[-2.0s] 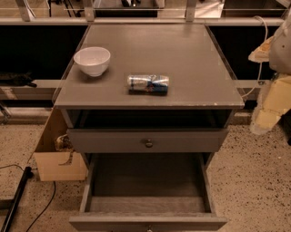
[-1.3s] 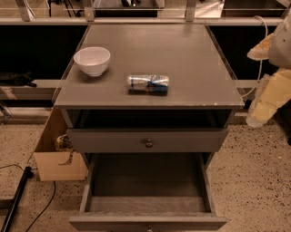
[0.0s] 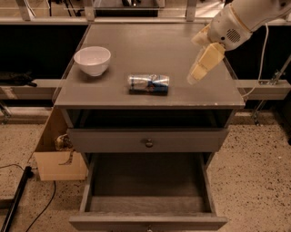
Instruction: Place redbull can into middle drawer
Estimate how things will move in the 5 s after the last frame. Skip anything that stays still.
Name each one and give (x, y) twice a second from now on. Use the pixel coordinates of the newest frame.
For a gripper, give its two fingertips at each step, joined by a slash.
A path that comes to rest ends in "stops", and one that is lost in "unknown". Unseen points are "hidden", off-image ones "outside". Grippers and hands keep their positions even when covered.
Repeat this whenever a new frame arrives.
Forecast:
robot gripper with yellow fingers: (191, 81)/(193, 41) (175, 84)/(176, 45) (163, 89)/(165, 50) (167, 90)/(168, 49) (174, 90)/(176, 49) (168, 92)/(170, 53) (163, 94)/(164, 56) (161, 95)/(163, 61) (160, 93)/(161, 67) (159, 90)/(159, 73) (159, 88)/(159, 75)

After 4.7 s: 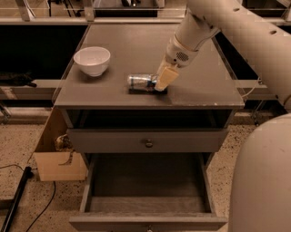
silver and blue Red Bull can: (148, 83) (148, 83) (151, 83) (160, 84) (176, 84) (190, 96) (183, 96) (173, 110) (172, 131) (176, 142) (181, 154)
robot gripper with yellow fingers: (159, 88)/(159, 75) (159, 88)/(159, 75) (162, 89)/(163, 75) (171, 91)/(173, 76) (189, 93)/(191, 77) (203, 105)/(205, 87) (196, 106)/(198, 89) (184, 122)/(188, 106) (184, 145)/(188, 129) (187, 155)/(191, 140) (190, 166)/(195, 151)

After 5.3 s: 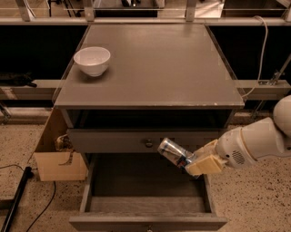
silver and blue Red Bull can: (181, 158) (180, 161) (176, 165) (169, 171) (163, 177) (160, 179) (157, 181) (155, 183) stops
robot gripper with yellow fingers: (190, 170)/(194, 156) (188, 172)/(192, 158) (184, 177)/(188, 163) (176, 182)/(180, 170) (170, 187)/(175, 175) (168, 189)/(172, 177) (164, 191)/(168, 179) (160, 193)/(165, 182) (159, 191)/(164, 181) stops

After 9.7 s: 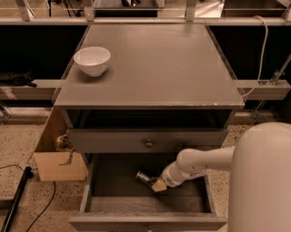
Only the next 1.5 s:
robot gripper with yellow fingers: (155, 189)/(158, 180) (153, 193)/(159, 178) (150, 196)/(161, 175) (149, 198)/(161, 174)

